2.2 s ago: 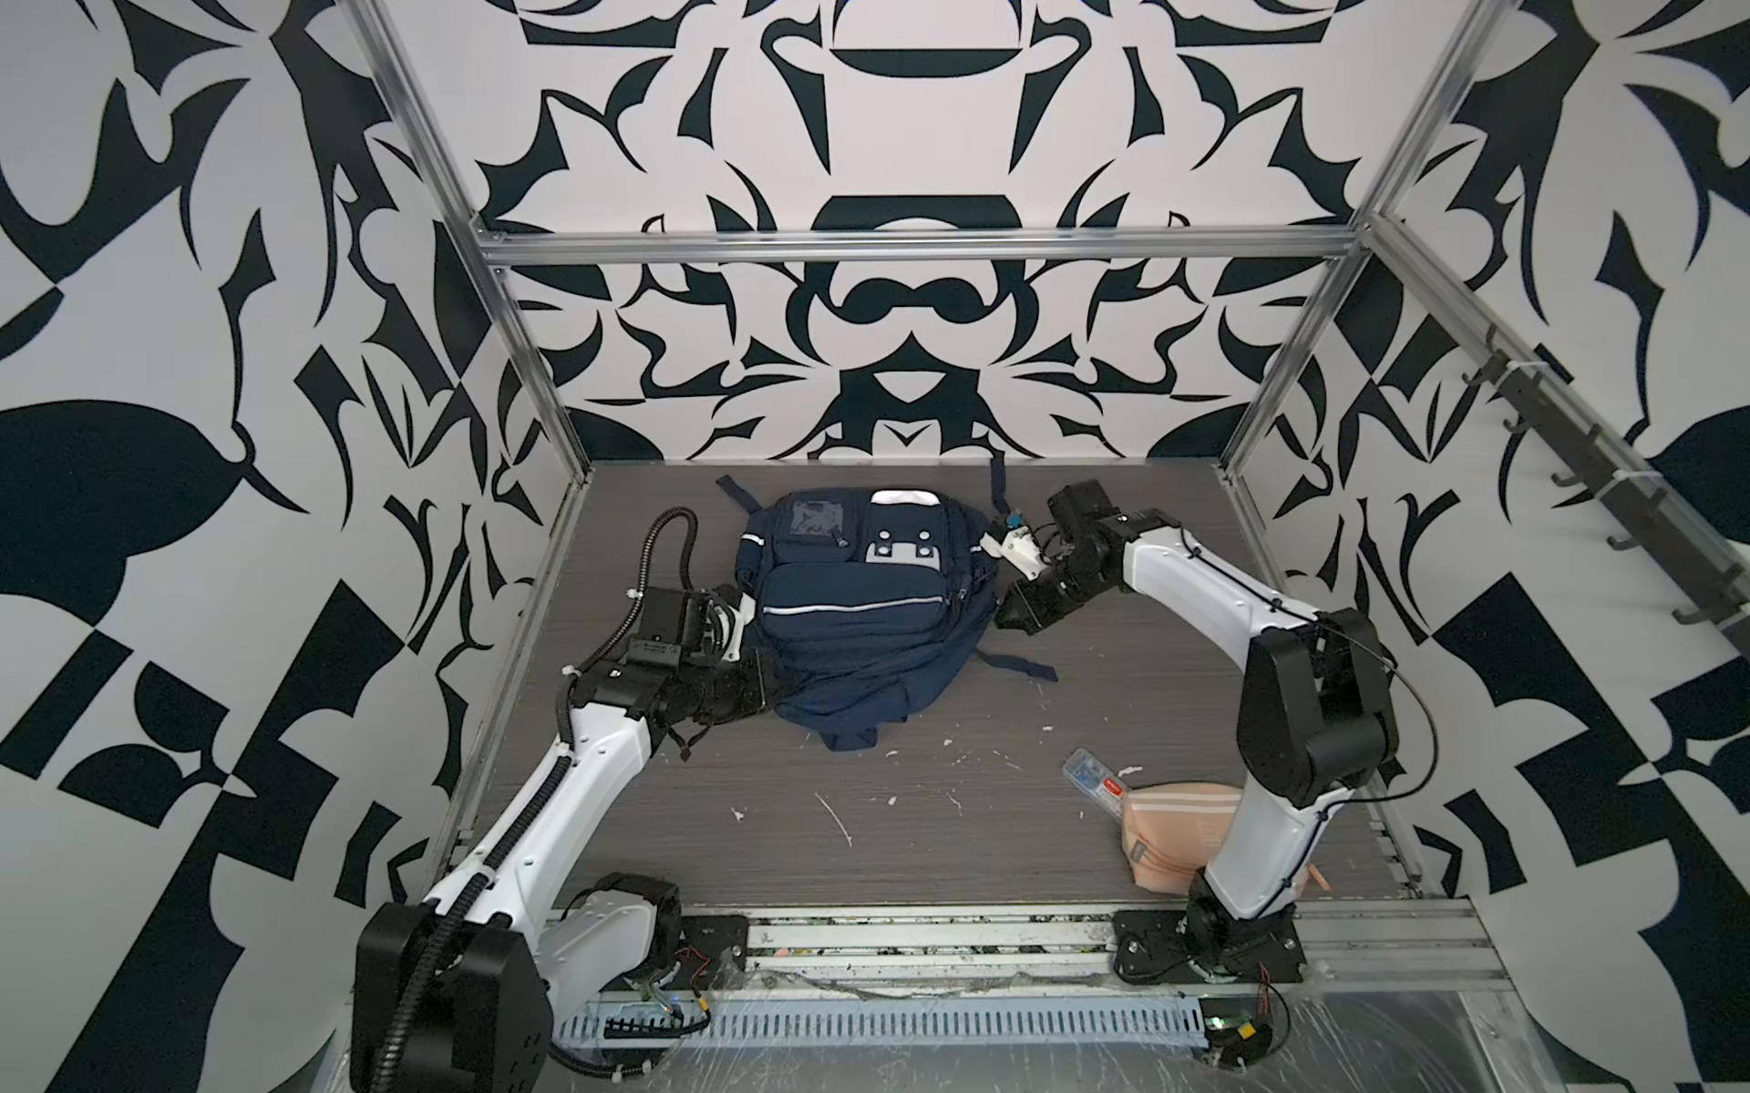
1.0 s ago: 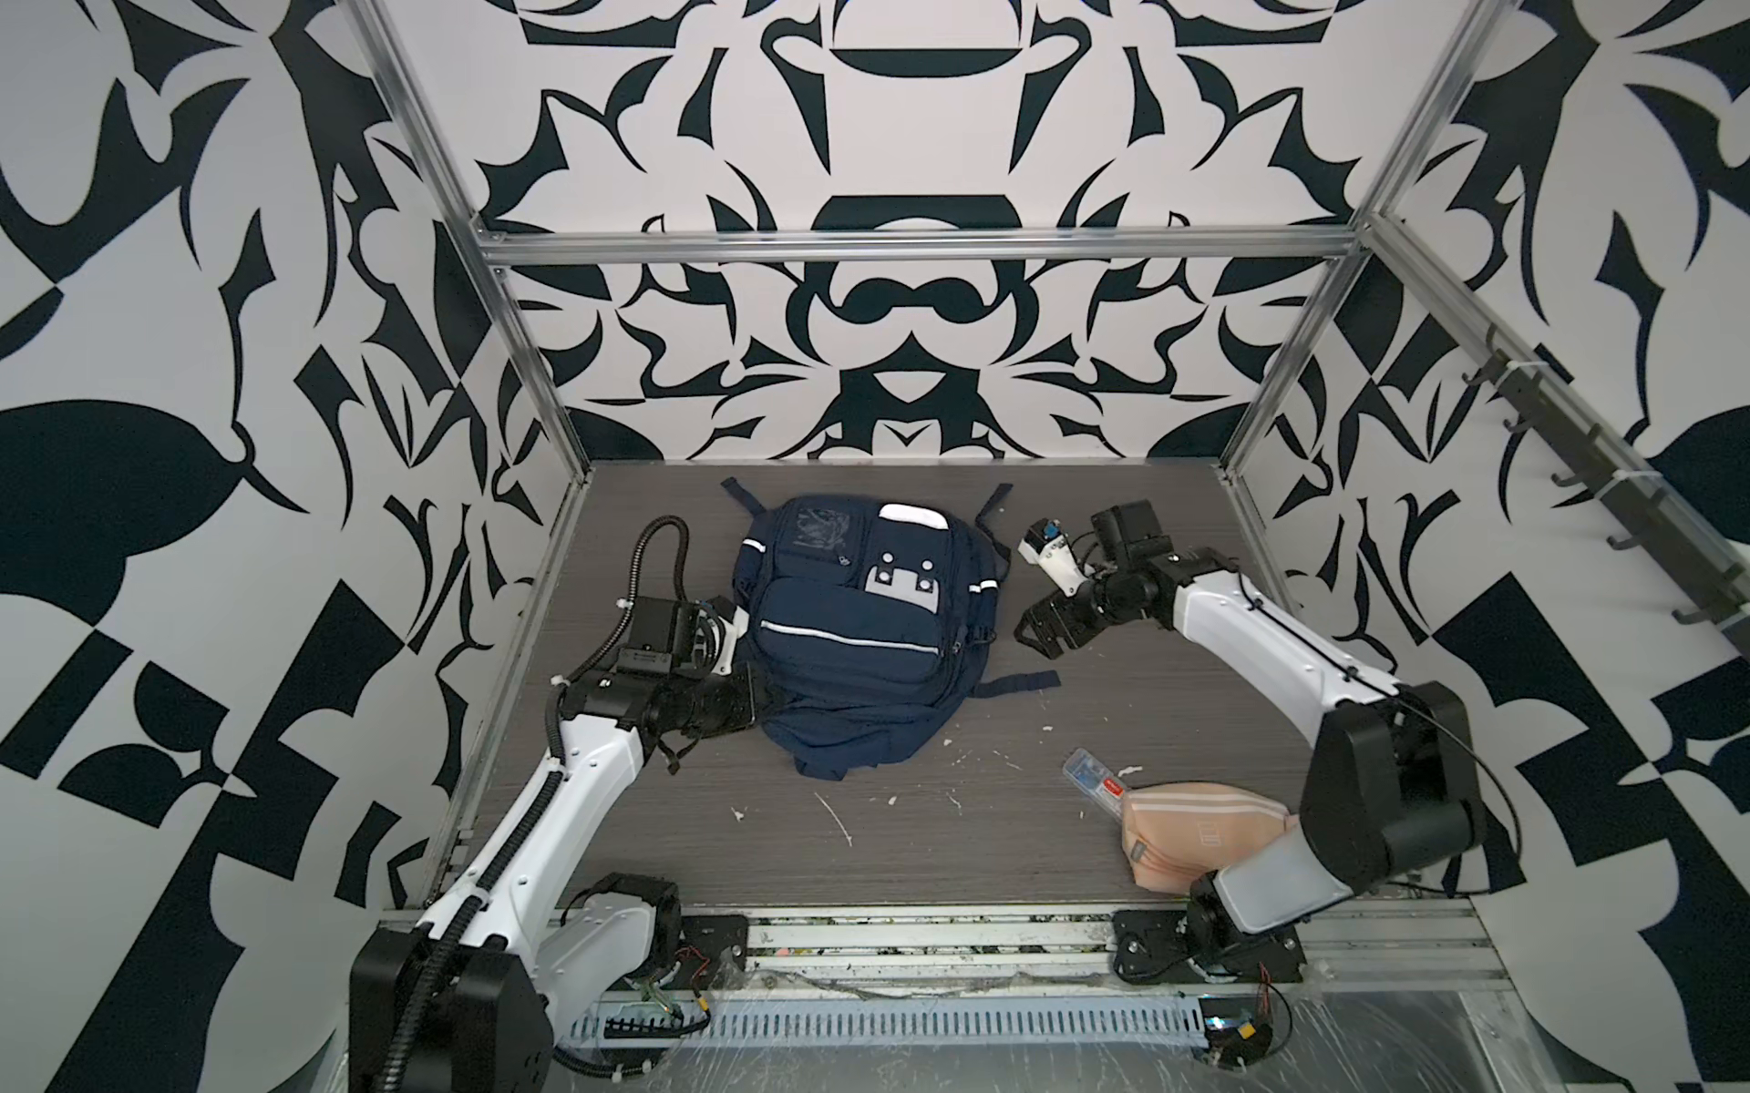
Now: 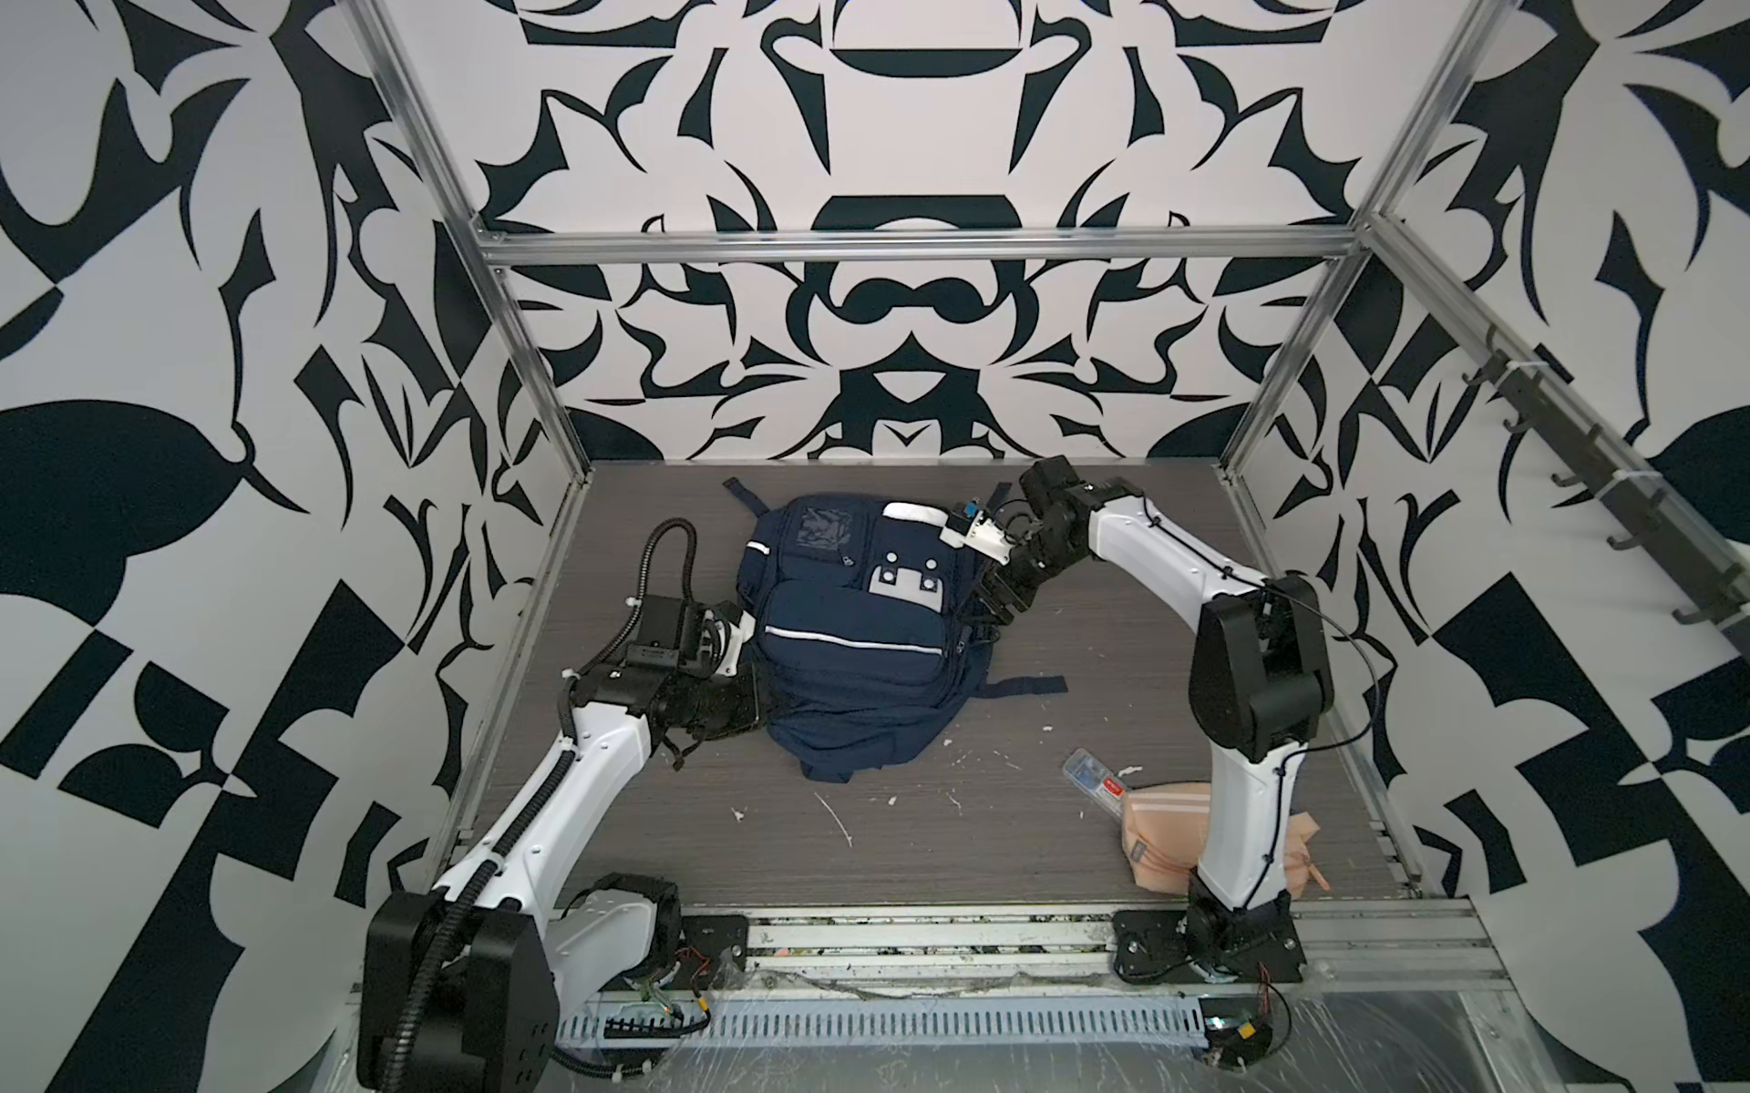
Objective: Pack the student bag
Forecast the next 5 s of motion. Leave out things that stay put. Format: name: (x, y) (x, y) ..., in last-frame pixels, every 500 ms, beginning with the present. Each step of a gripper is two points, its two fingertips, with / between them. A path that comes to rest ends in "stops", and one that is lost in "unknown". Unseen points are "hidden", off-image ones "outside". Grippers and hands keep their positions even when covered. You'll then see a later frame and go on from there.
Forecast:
right gripper: (976, 612)/(995, 628) (974, 631)/(993, 648) (965, 643)/(981, 654) (969, 647)/(979, 655) (979, 655)/(992, 664) (981, 665)/(998, 676) (971, 656)/(986, 667) (971, 659)/(983, 669) (973, 675)/(984, 683) (975, 697)/(986, 705) (977, 709)/(988, 715)

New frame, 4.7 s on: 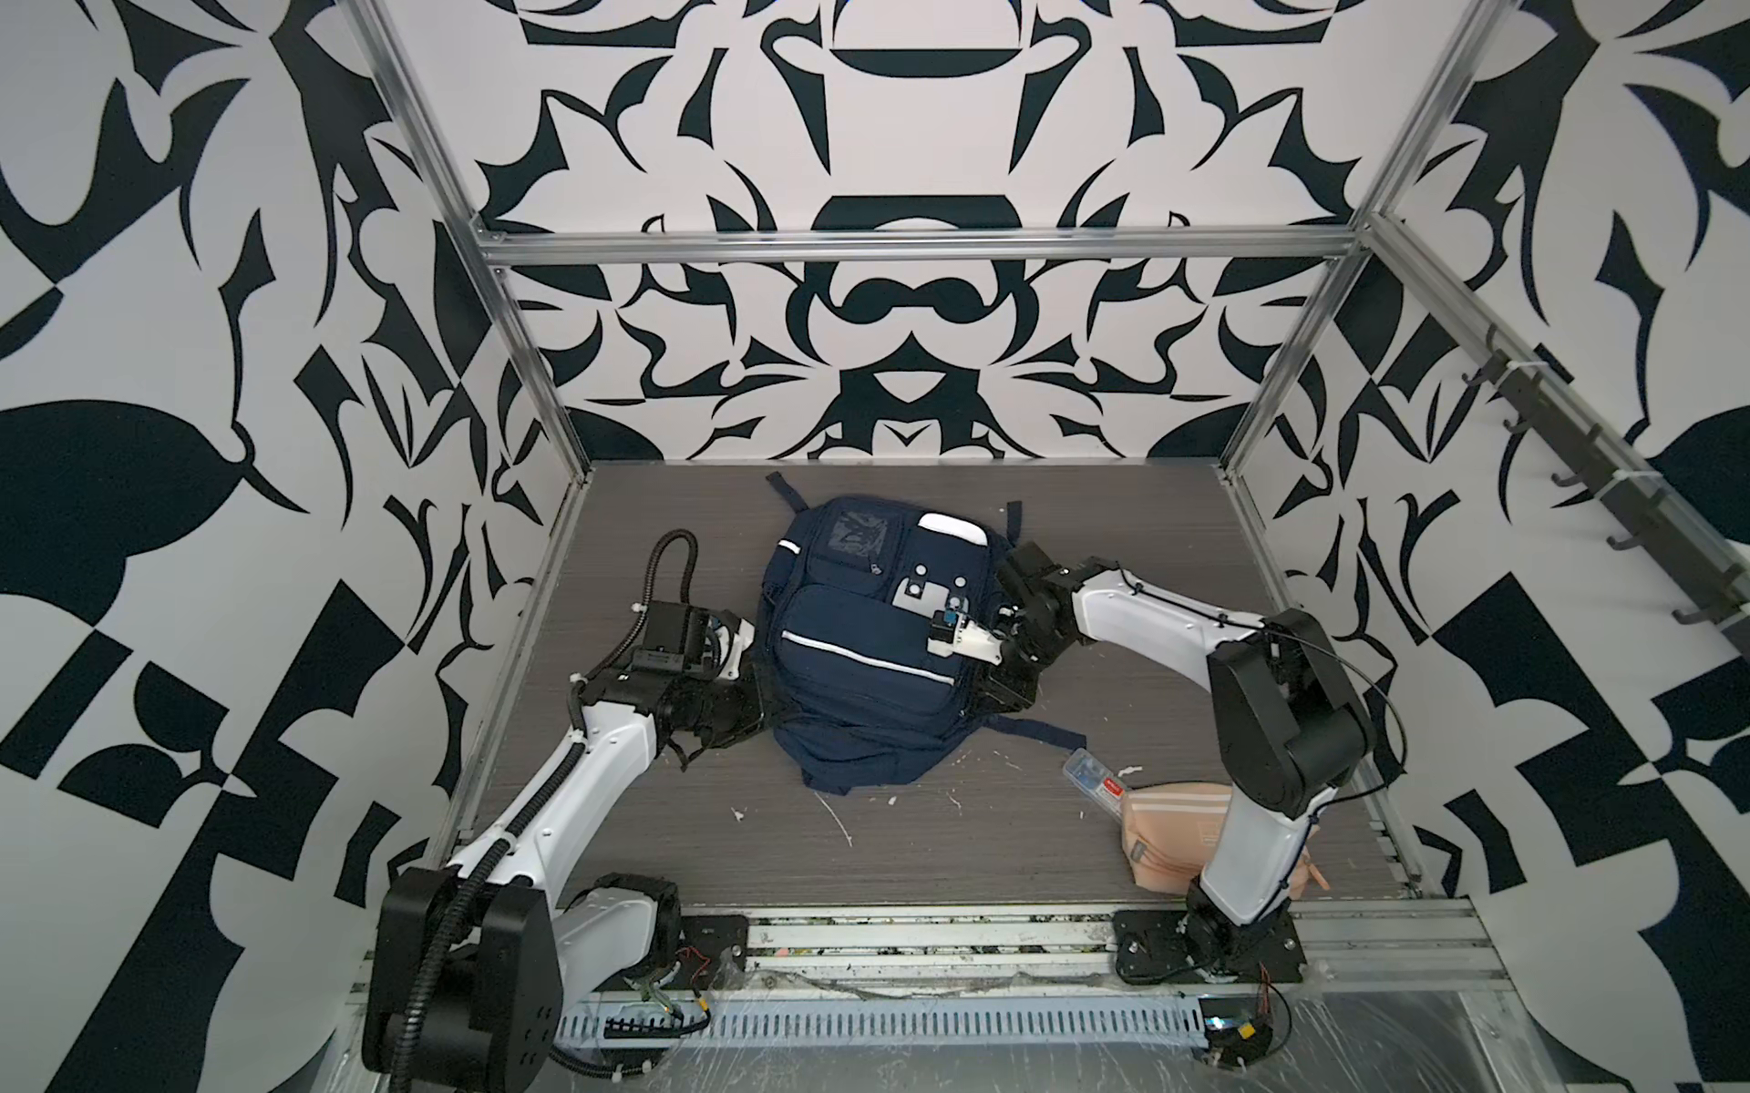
navy blue backpack: (880, 634) (886, 634) (886, 634) (888, 634) (882, 625) (900, 614) (909, 611) (915, 610) (914, 607) (893, 597) (890, 588)
left gripper: (776, 705)/(776, 716) (774, 700)/(774, 710) (774, 700)/(774, 710) (772, 702)/(772, 713) (769, 702)/(769, 713) (790, 689)/(790, 700) (803, 659)/(802, 670) (813, 625)/(811, 636) (820, 603)/(817, 614) (817, 628)/(816, 638) (824, 637)/(824, 648)
right gripper: (974, 702)/(984, 710) (979, 713)/(990, 719) (976, 721)/(987, 727) (978, 721)/(989, 727) (977, 708)/(988, 716) (954, 703)/(965, 713) (961, 690)/(971, 701) (977, 676)/(986, 685) (988, 663)/(996, 671) (977, 657)/(985, 665) (961, 677)/(969, 685)

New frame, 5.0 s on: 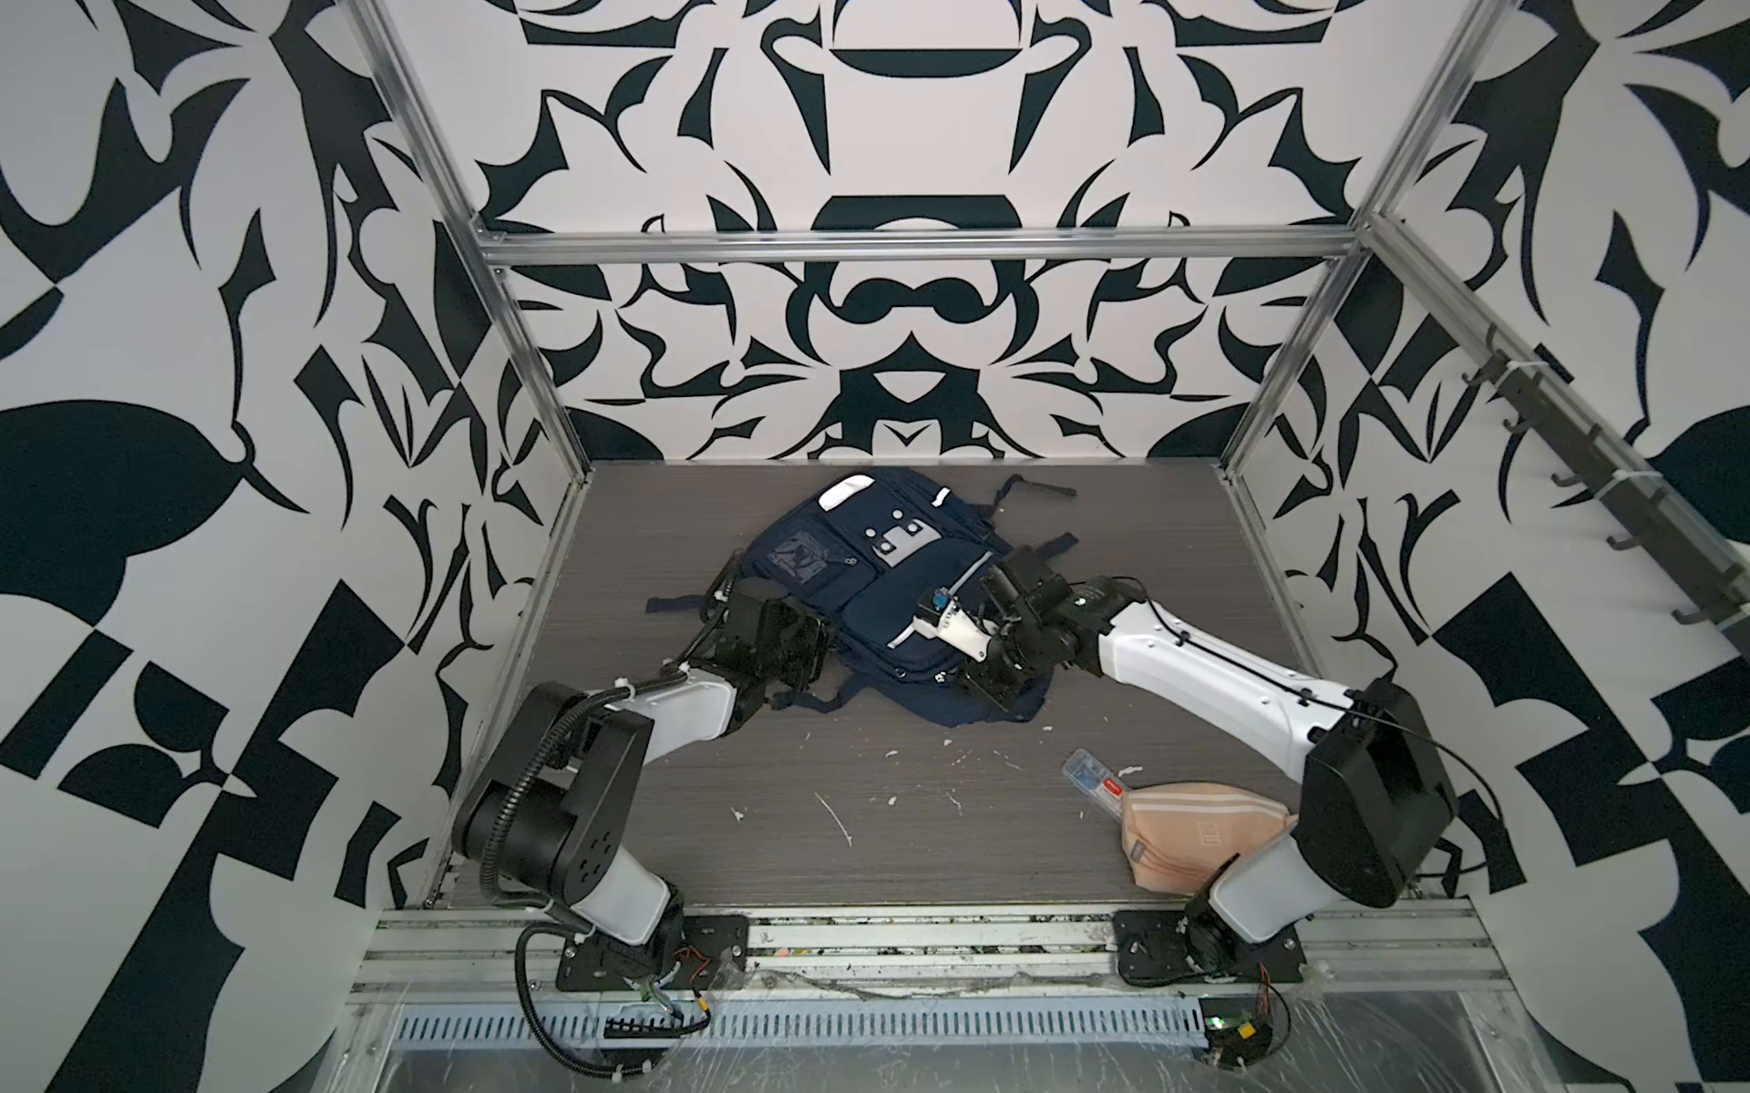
navy blue backpack: (891, 587) (865, 575) (855, 567) (864, 565) (867, 564) (873, 575) (886, 588) (888, 596) (875, 602) (863, 607) (860, 610)
left gripper: (826, 637)/(826, 648) (824, 637)/(824, 648) (798, 619)/(797, 635) (750, 587)/(744, 611) (758, 625)/(753, 638) (766, 654)/(760, 665) (765, 672)/(760, 683) (764, 671)/(758, 682) (774, 649)/(766, 666) (784, 628)/(774, 650) (823, 610)/(812, 634)
right gripper: (960, 680)/(968, 689) (949, 652)/(957, 662) (959, 626)/(967, 636) (990, 604)/(998, 612) (993, 599)/(1001, 607) (993, 607)/(1002, 616) (1005, 656)/(1013, 664) (1022, 656)/(1027, 667) (1007, 653)/(1012, 663) (992, 651)/(998, 660) (988, 647)/(994, 655)

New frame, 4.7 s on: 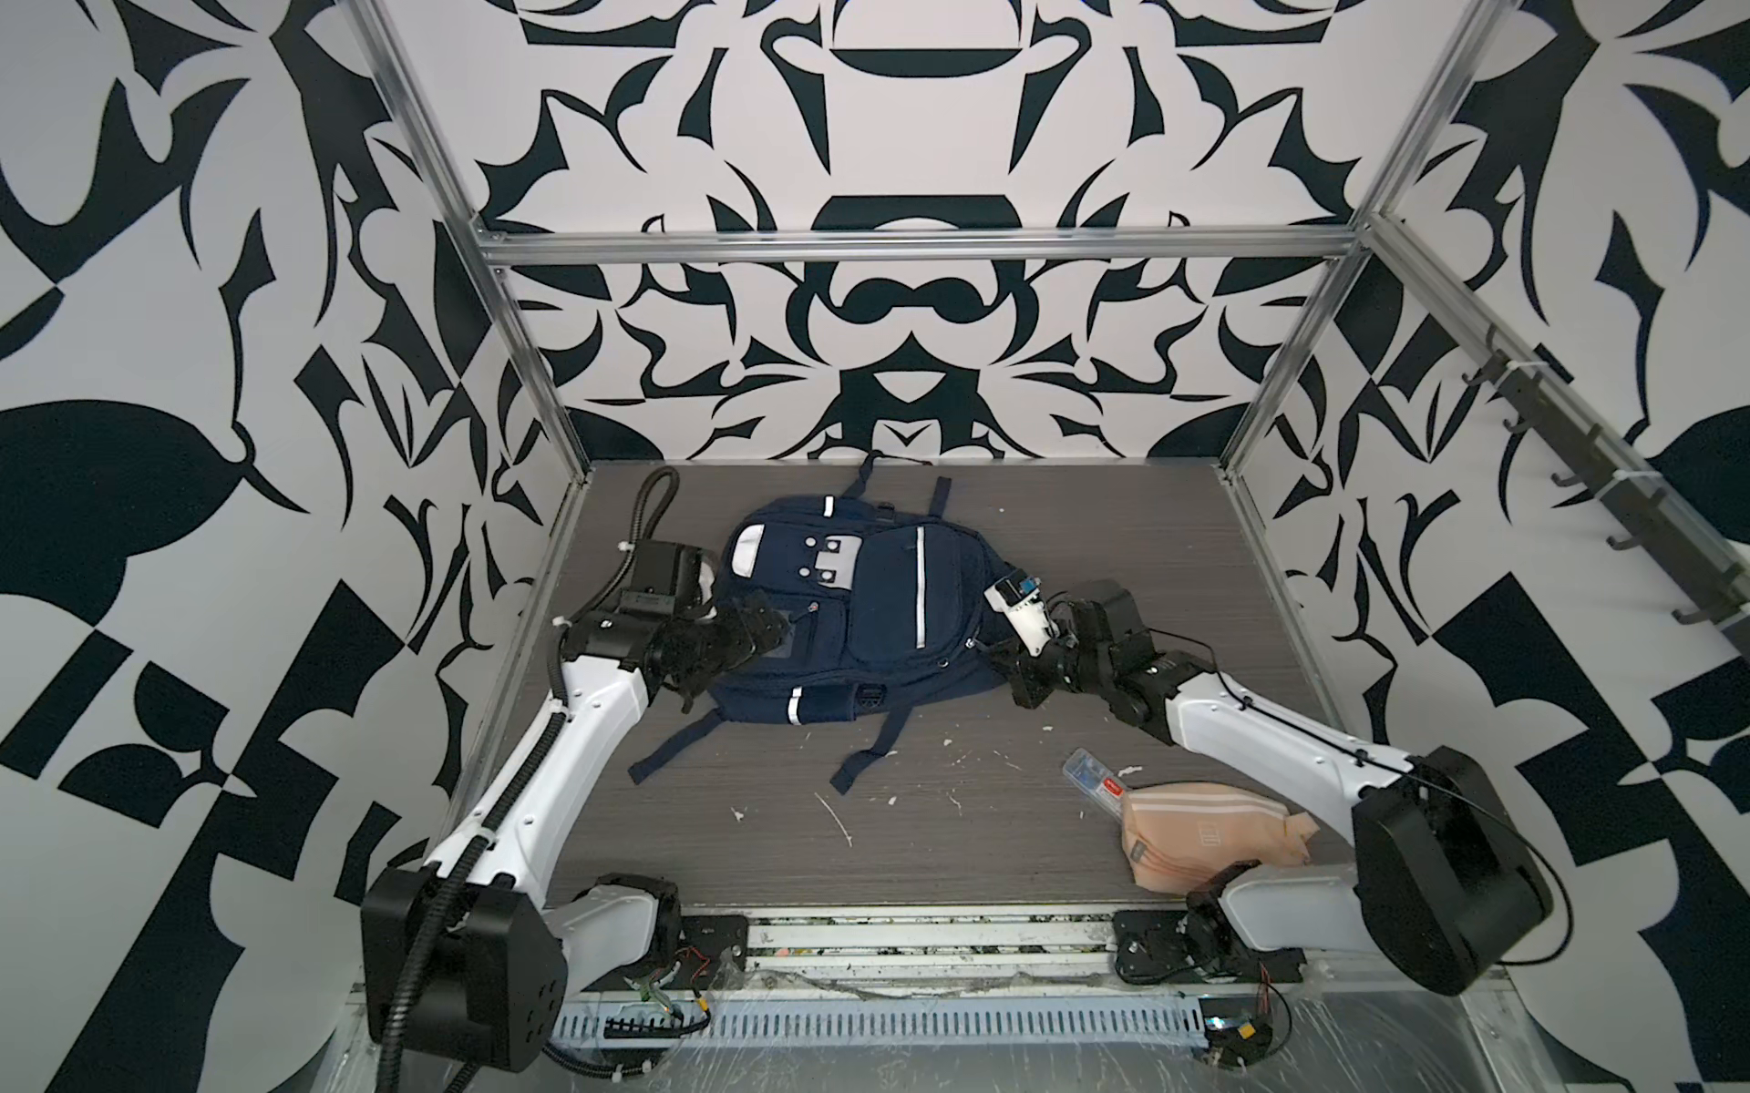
navy blue backpack: (859, 609) (861, 610) (863, 611) (867, 611) (882, 602) (895, 597) (896, 598) (889, 600) stops
left gripper: (787, 620)/(776, 645) (841, 605)/(829, 628) (895, 589)/(882, 612) (939, 568)/(928, 587) (946, 537)/(940, 548) (947, 529)/(941, 540) (935, 532)/(929, 543) (914, 544)/(909, 555) (931, 561)/(923, 580) (1014, 638)/(999, 659) (1119, 773)/(1101, 790)
right gripper: (987, 650)/(993, 659) (989, 645)/(995, 654) (991, 641)/(996, 649) (995, 636)/(1000, 644) (985, 638)/(991, 647) (943, 653)/(948, 661) (933, 656)/(939, 665) (1007, 633)/(1014, 649) (1140, 605)/(1135, 641) (1187, 598)/(1190, 628) (1205, 593)/(1236, 612)

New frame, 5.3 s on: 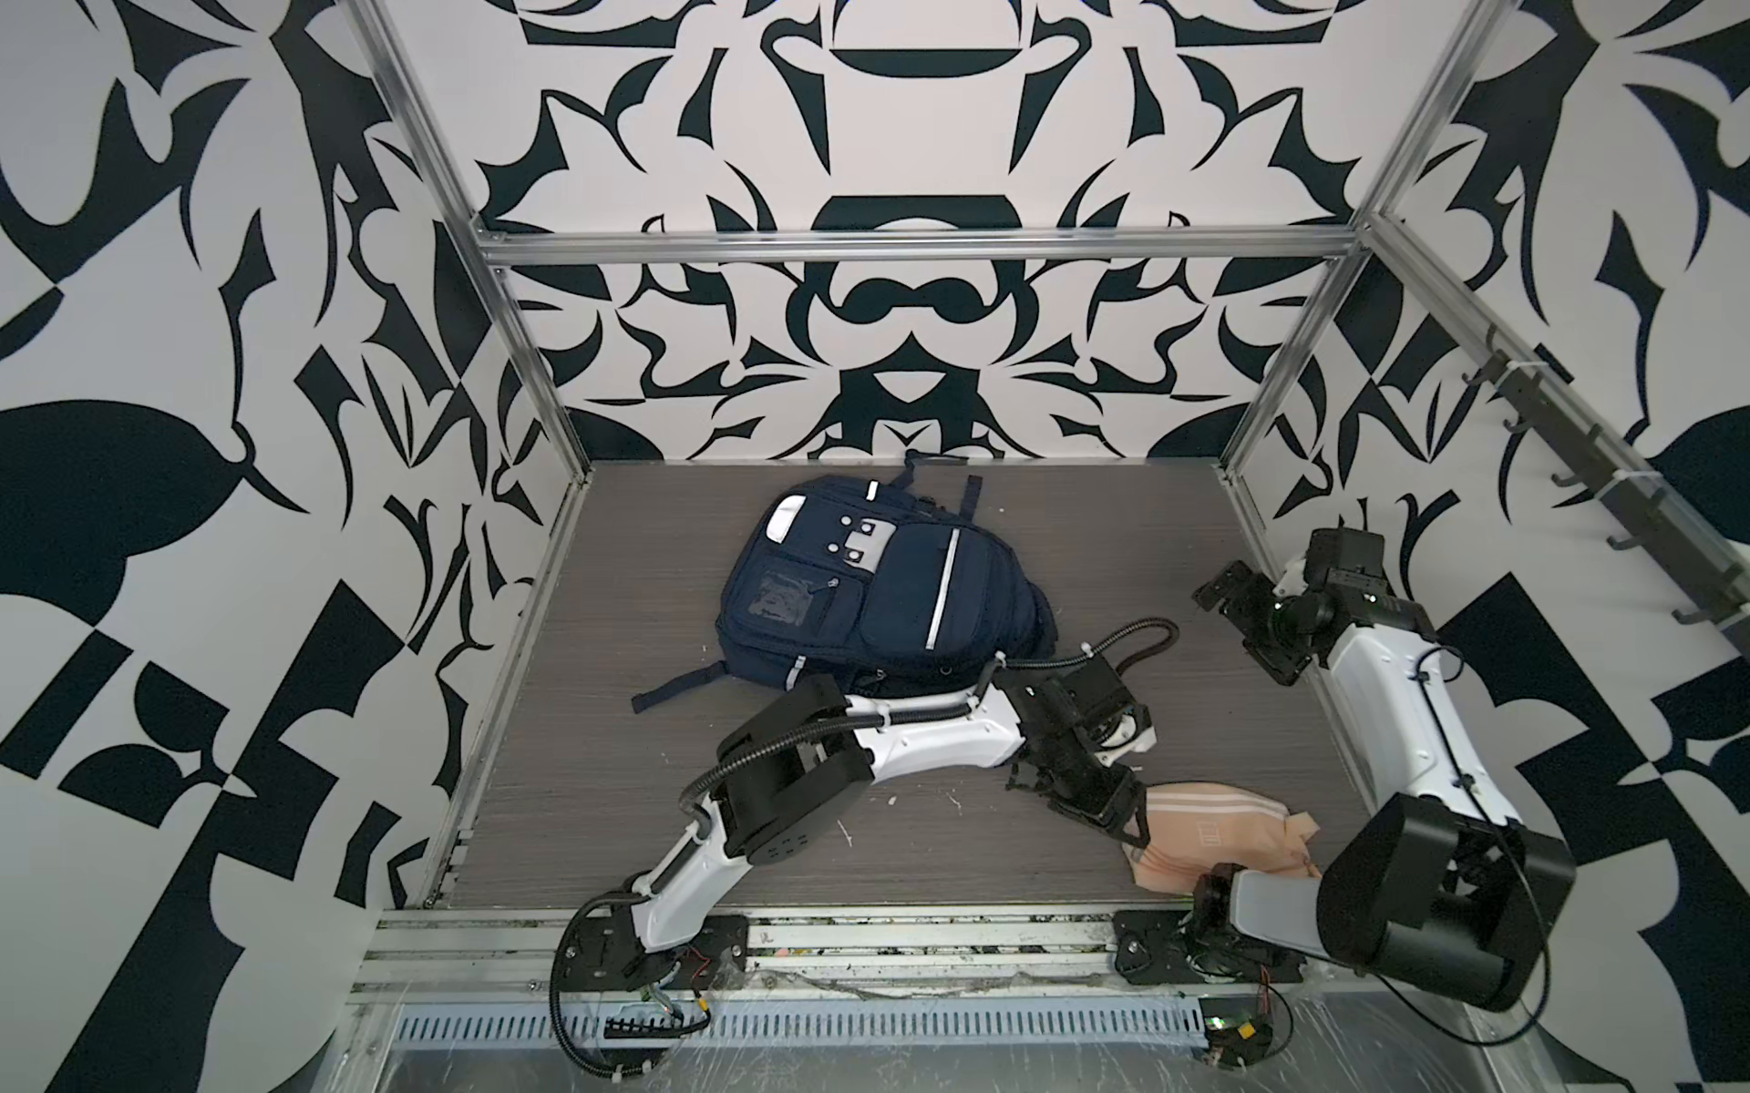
peach pencil pouch: (1217, 836) (1220, 839) (1187, 796) (1144, 749) (1031, 669) (1000, 671) (990, 668) (996, 661) (1045, 634) (1111, 610) (1157, 618)
left gripper: (1148, 817)/(1137, 844) (1148, 822)/(1140, 836) (1112, 777)/(1104, 789) (1066, 728)/(1057, 739) (957, 656)/(949, 667) (926, 660)/(918, 671) (916, 651)/(907, 663) (920, 635)/(909, 648) (930, 614)/(909, 646) (950, 583)/(934, 617) (957, 577)/(943, 605)
right gripper: (1195, 593)/(1225, 612) (1195, 593)/(1222, 615) (1177, 584)/(1199, 610) (1148, 578)/(1164, 608) (1039, 587)/(1053, 620) (1008, 636)/(1055, 657) (999, 651)/(1054, 670) (1004, 643)/(1051, 666) (1060, 621)/(1085, 644) (1128, 604)/(1138, 630) (1173, 616)/(1172, 646)

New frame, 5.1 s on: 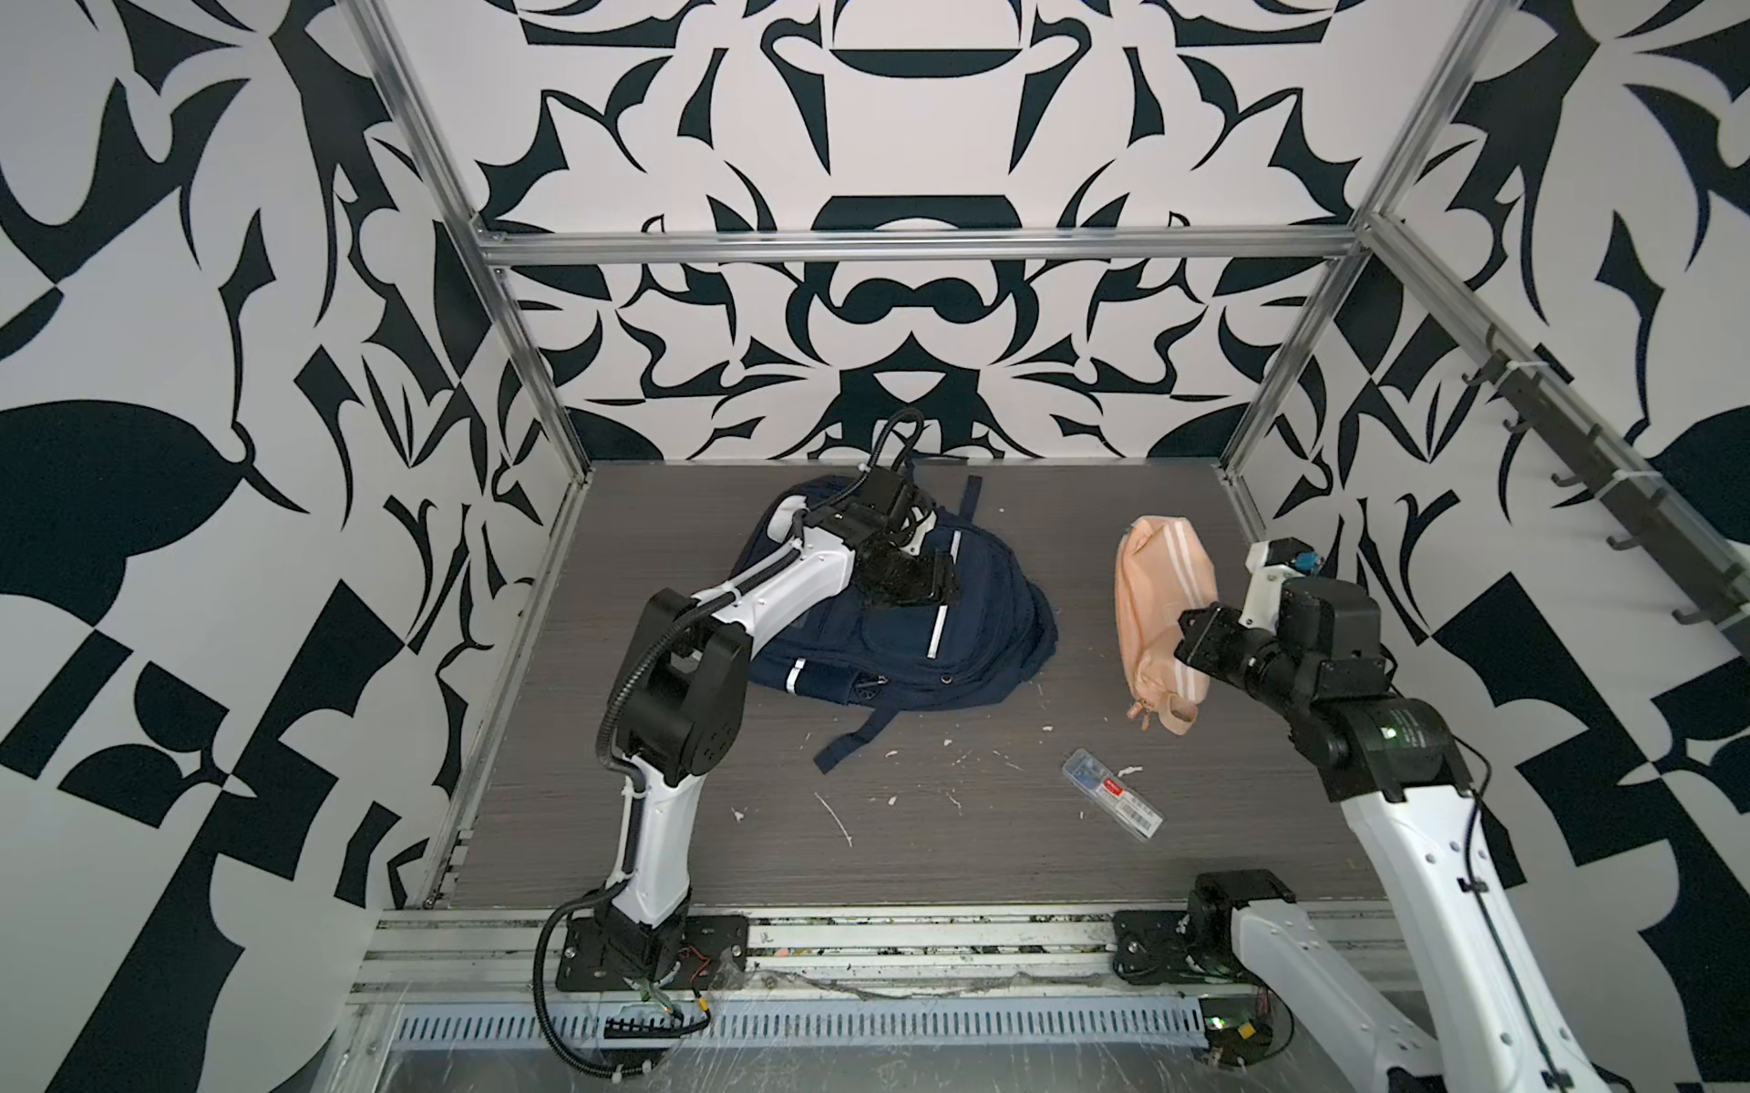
navy blue backpack: (886, 598) (894, 597) (900, 596) (927, 623) stops
peach pencil pouch: (1165, 620) (1163, 623) (1162, 623) (1140, 598) (1020, 593) (976, 593) hidden hidden hidden hidden hidden
left gripper: (957, 577)/(943, 604) (957, 583)/(948, 601) (957, 582)/(951, 593) (957, 541)/(954, 552) (962, 530)/(960, 541) (969, 525)/(966, 536) (972, 522)/(970, 533) (970, 522)/(967, 533) (968, 522)/(965, 533) stops
right gripper: (1181, 620)/(1178, 650) (1178, 620)/(1174, 649) (1176, 618)/(1170, 645) (1157, 598)/(1157, 620) (1039, 579)/(1045, 604) (997, 583)/(1003, 606) (979, 578)/(984, 600) (969, 576)/(975, 599) (965, 574)/(971, 601) (987, 590)/(998, 634) (1036, 582)/(1036, 623)

